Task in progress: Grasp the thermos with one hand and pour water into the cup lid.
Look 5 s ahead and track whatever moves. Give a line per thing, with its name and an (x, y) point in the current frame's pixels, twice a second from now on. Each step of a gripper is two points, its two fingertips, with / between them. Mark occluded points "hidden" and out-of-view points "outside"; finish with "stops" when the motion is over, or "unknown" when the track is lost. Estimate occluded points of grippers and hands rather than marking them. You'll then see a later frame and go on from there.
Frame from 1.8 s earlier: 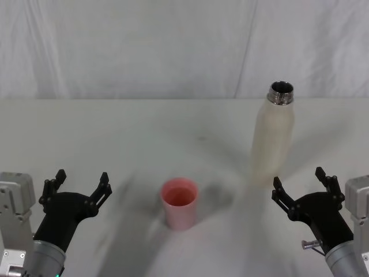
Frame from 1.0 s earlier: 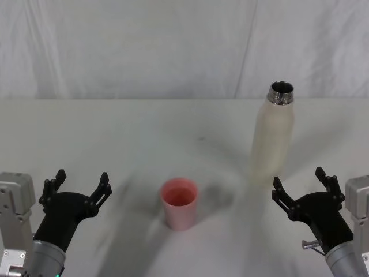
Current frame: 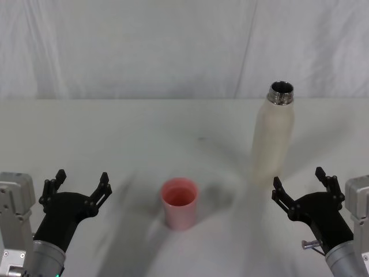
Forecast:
robot's right gripper: (276, 176)/(316, 168) (276, 176)/(316, 168) (275, 174)/(315, 165) (278, 163)/(316, 154) (278, 159)/(314, 151) (273, 160)/(308, 152) (269, 160)/(302, 154) (263, 155)/(295, 147) (260, 151)/(292, 144) (256, 148)/(287, 141) (251, 146)/(282, 139)

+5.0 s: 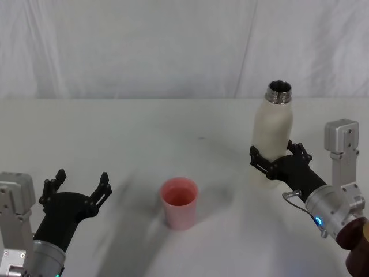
cream thermos bottle: (271, 136) (272, 136) (273, 136) (273, 136) (273, 134) (278, 125) (274, 129) (258, 148) (250, 155) (248, 154) (246, 152)
robot's right gripper: (251, 146)/(282, 139) (250, 143)/(281, 137) (251, 143)/(281, 137) (251, 143)/(281, 137) (251, 143)/(281, 136) (262, 135)/(294, 121) (264, 143)/(294, 117) (251, 162)/(273, 131) (247, 168)/(262, 136) (247, 161)/(260, 130) (243, 160)/(254, 129)

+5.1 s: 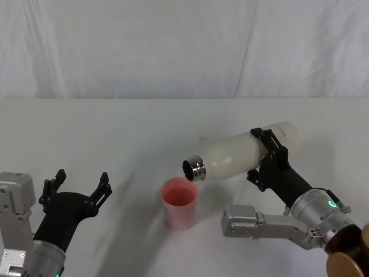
cream thermos bottle: (245, 152) (240, 154) (237, 153) (237, 152) (236, 152) (236, 151) (237, 152) (238, 151) (239, 151) stops
robot's right gripper: (242, 160)/(253, 129) (238, 162)/(246, 132) (237, 161)/(244, 131) (237, 159)/(244, 130) (237, 159)/(243, 129) (236, 159)/(242, 129) (237, 159)/(243, 129) (238, 158)/(244, 128) (239, 157)/(245, 128) (240, 159)/(246, 130) (240, 162)/(246, 132)

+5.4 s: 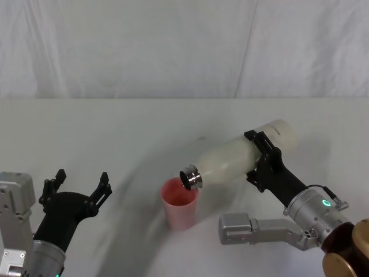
cream thermos bottle: (240, 155) (242, 152) (244, 148) (248, 139) (251, 130) (267, 129) (285, 130) (284, 139) (281, 132) (279, 133) (276, 135)
robot's right gripper: (241, 162)/(246, 132) (242, 160)/(248, 131) (242, 157)/(249, 127) (237, 156)/(248, 124) (237, 146)/(262, 115) (252, 133)/(285, 114) (262, 142)/(294, 130) (262, 149)/(293, 140) (260, 140)/(290, 133) (256, 142)/(286, 134) (255, 143)/(285, 135)

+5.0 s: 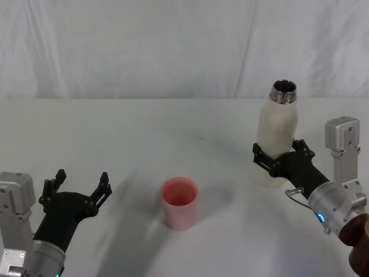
robot's right gripper: (255, 143)/(285, 135) (254, 144)/(284, 136) (254, 144)/(284, 136) (254, 144)/(285, 136) (254, 144)/(285, 136) (254, 143)/(285, 135) (253, 141)/(285, 132) (256, 141)/(288, 132) (258, 141)/(290, 132) (259, 141)/(291, 131) (265, 143)/(297, 134)

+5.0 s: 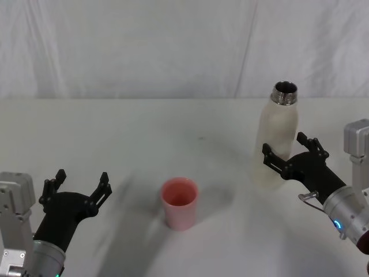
robot's right gripper: (265, 143)/(297, 134) (273, 147)/(307, 137) (274, 155)/(310, 145) (264, 168)/(298, 155) (256, 178)/(289, 163) (251, 179)/(283, 165) stops

